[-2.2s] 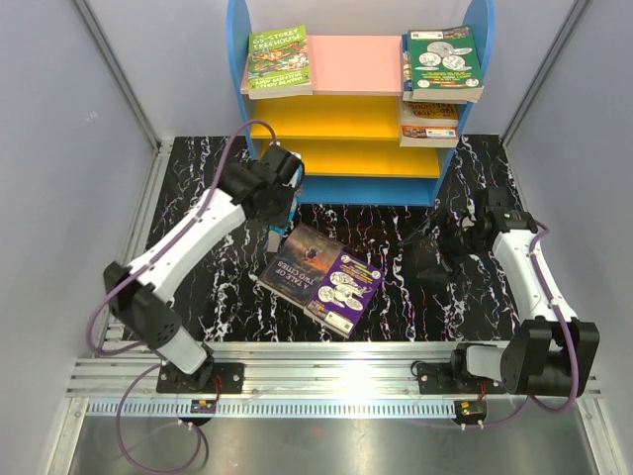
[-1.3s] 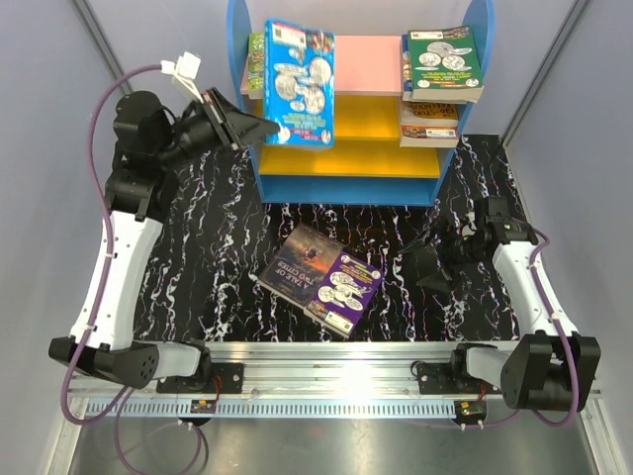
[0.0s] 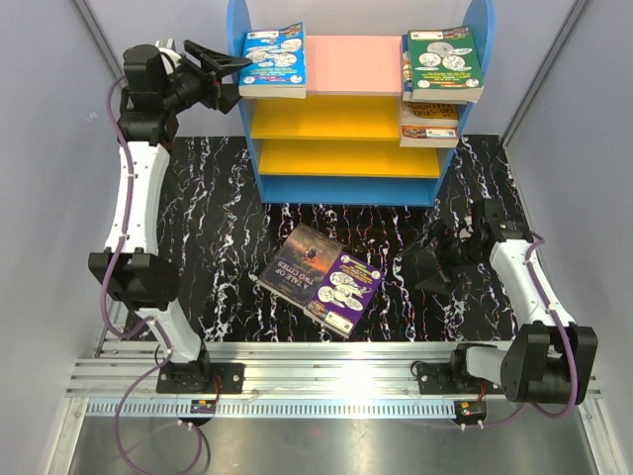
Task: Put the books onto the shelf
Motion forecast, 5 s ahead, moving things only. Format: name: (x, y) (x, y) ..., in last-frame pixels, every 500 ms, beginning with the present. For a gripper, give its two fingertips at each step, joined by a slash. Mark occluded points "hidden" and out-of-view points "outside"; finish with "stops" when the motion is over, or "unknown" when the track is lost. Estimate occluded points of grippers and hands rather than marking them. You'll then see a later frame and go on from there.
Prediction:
dark A Tale of Two Cities book: (302, 265) (302, 265) (302, 265) (302, 265) (302, 265) (302, 265) (302, 265) (302, 265) (298, 266) (289, 267) (283, 266)
robot's left gripper: (248, 85)/(248, 60) (234, 106)/(232, 74) (197, 112)/(198, 95) (254, 118)/(254, 118) (267, 100)/(267, 100) (270, 89)/(270, 89) (250, 186)/(267, 164) (277, 271)/(304, 261) (308, 286)/(334, 280) (329, 306)/(342, 302) (338, 314)/(338, 314)
robot's right gripper: (400, 255)/(417, 285) (400, 253)/(417, 283) (400, 254)/(417, 283) (399, 254)/(416, 283) (400, 255)/(417, 285) (399, 255)/(416, 285) (396, 249)/(411, 278) (372, 264)/(390, 290) (362, 274)/(379, 300) (352, 260)/(367, 286) (356, 272)/(376, 295)

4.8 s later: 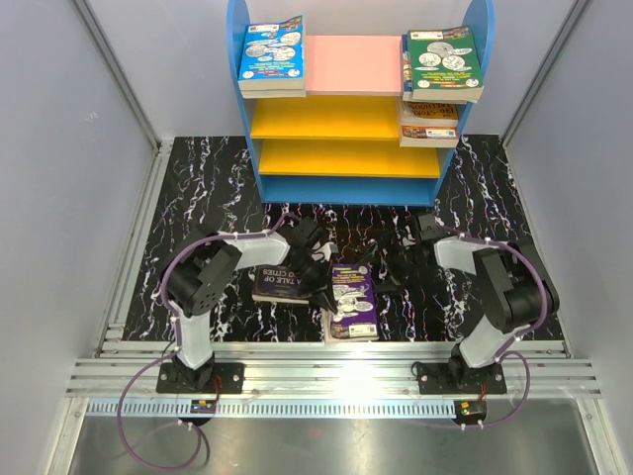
purple paperback book: (351, 302) (352, 280) (352, 289) (349, 274) (346, 259) (345, 257) (330, 243) (304, 228) (279, 213) (285, 191) (299, 165)
robot's left gripper: (336, 312)/(336, 312) (344, 287)/(344, 287) (345, 292)/(345, 292) (342, 295)/(350, 290) (293, 232)/(326, 236) (341, 265)/(369, 294) (330, 258)/(356, 284) (335, 263)/(340, 268) (295, 232)/(303, 233) (293, 224)/(295, 220) (300, 182)/(300, 178)
robot's right gripper: (354, 266)/(371, 290) (360, 282)/(382, 304) (356, 283)/(374, 306) (364, 286)/(365, 288) (361, 255)/(363, 259) (360, 250)/(363, 254) (361, 250)/(363, 254) (360, 243)/(362, 248) (374, 214)/(384, 245) (381, 228)/(391, 260) (380, 237)/(390, 267)

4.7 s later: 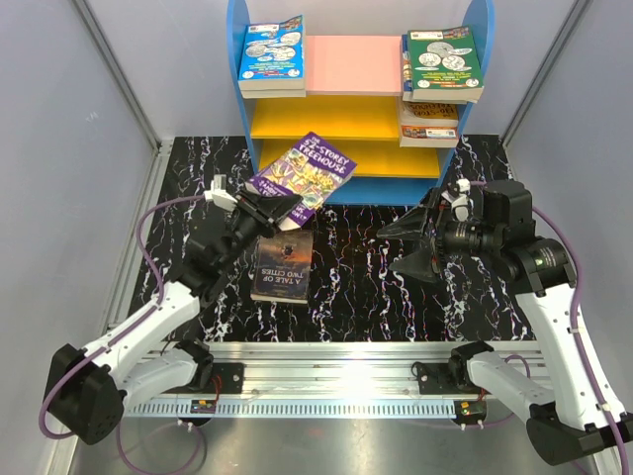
purple paperback book: (302, 178) (296, 154) (284, 126) (290, 125) (299, 121) (301, 118) (302, 118) (300, 118) (295, 116) (289, 108) (284, 101)
robot's left gripper: (299, 199)/(299, 196) (297, 172)/(297, 167) (292, 141)/(289, 132) (301, 139)/(289, 112) (307, 135)/(295, 107) (313, 129)/(301, 98) (303, 141)/(292, 112) (296, 135)/(285, 107) (293, 134)/(291, 129) (288, 128)/(287, 122) (288, 115)/(287, 108)
robot's right gripper: (380, 233)/(390, 264) (379, 236)/(390, 266) (387, 228)/(398, 260) (392, 225)/(401, 258) (394, 229)/(402, 261) (395, 236)/(401, 269) (396, 242)/(400, 277) (397, 243)/(400, 278) (396, 244)/(400, 279) (395, 243)/(399, 279) (393, 240)/(397, 275)

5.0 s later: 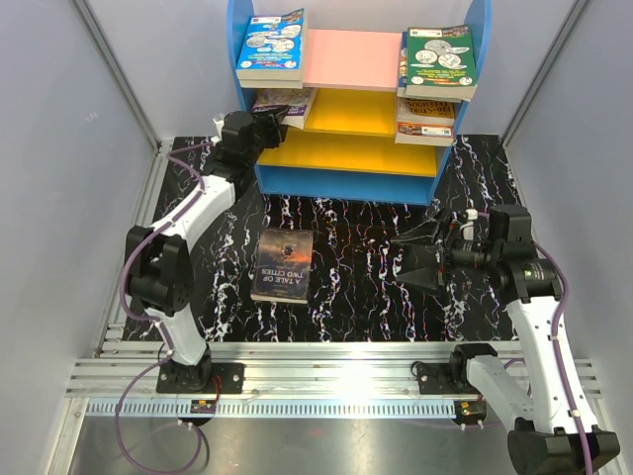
dark A Tale of Two Cities book: (283, 266) (283, 266) (283, 266) (283, 266) (286, 265) (292, 262) (300, 261) (309, 264) (316, 269) (318, 273) (318, 282)
robot's left gripper: (288, 114)/(286, 108) (296, 137)/(291, 103) (294, 159)/(295, 124) (255, 183)/(271, 157) (237, 278)/(265, 262) (247, 280)/(275, 269) (278, 262)/(279, 261) (288, 271)/(289, 271) (294, 269)/(295, 268) (296, 270)/(297, 270) (281, 256)/(307, 250)
robot's right gripper: (393, 240)/(397, 276) (393, 240)/(398, 276) (395, 245)/(398, 279) (391, 257)/(401, 288) (364, 260)/(381, 289) (358, 259)/(375, 286) (358, 268)/(376, 295) (346, 264)/(363, 289) (328, 258)/(343, 279) (335, 275)/(337, 280) (337, 278)/(339, 282)

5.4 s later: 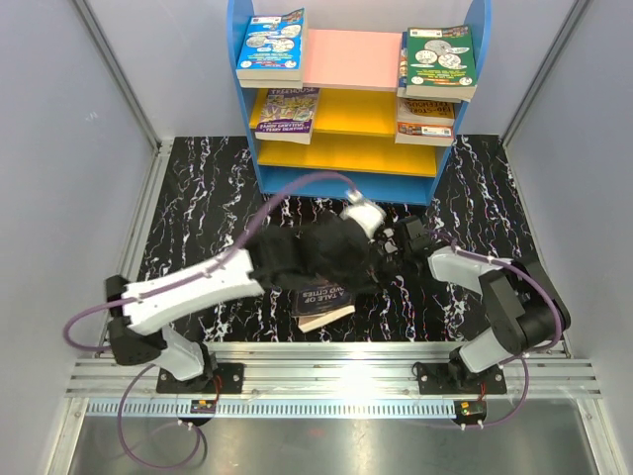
dark A Tale of Two Cities book: (322, 291) (333, 296) (336, 304) (327, 302) (322, 253) (333, 171) (338, 149) (336, 141) (338, 139) (332, 125) (316, 114)
robot's left gripper: (330, 251)/(360, 273) (342, 294)/(360, 322) (348, 305)/(352, 310) (327, 300)/(332, 305) (297, 244)/(303, 244) (309, 173)/(310, 170) (305, 149)/(306, 145) (309, 137)/(310, 132) (312, 144)/(313, 139) (310, 125)/(310, 120) (278, 114)/(278, 109)
robot's right gripper: (344, 286)/(347, 290) (349, 290)/(352, 294) (355, 297)/(358, 302) (359, 243)/(383, 264) (400, 237)/(428, 259) (401, 249)/(430, 271) stops

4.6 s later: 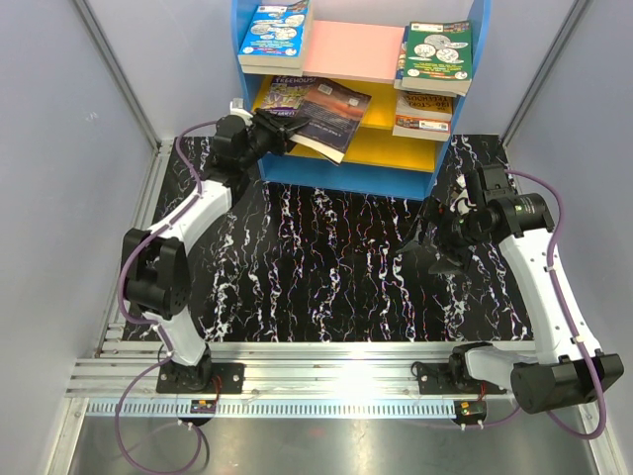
dark A Tale of Two Cities book: (329, 120) (312, 111) (294, 103) (281, 98) (279, 98) (279, 99) (279, 98) (282, 92) stops
robot's left gripper: (307, 124)/(307, 118) (271, 111)/(270, 105) (266, 108)/(264, 82) (256, 108)/(255, 73) (241, 119)/(245, 84) (225, 122)/(233, 91) (272, 139)/(272, 139) (281, 121)/(281, 121) (285, 115)/(285, 115) (238, 109)/(251, 92) (198, 188)/(229, 172)
robot's right gripper: (399, 250)/(429, 269) (400, 250)/(430, 269) (398, 251)/(428, 272) (397, 253)/(425, 274) (396, 254)/(424, 276) (396, 256)/(424, 277) (395, 256)/(423, 277) (397, 256)/(425, 276) (397, 252)/(426, 272) (396, 237)/(424, 258) (427, 219)/(451, 223)

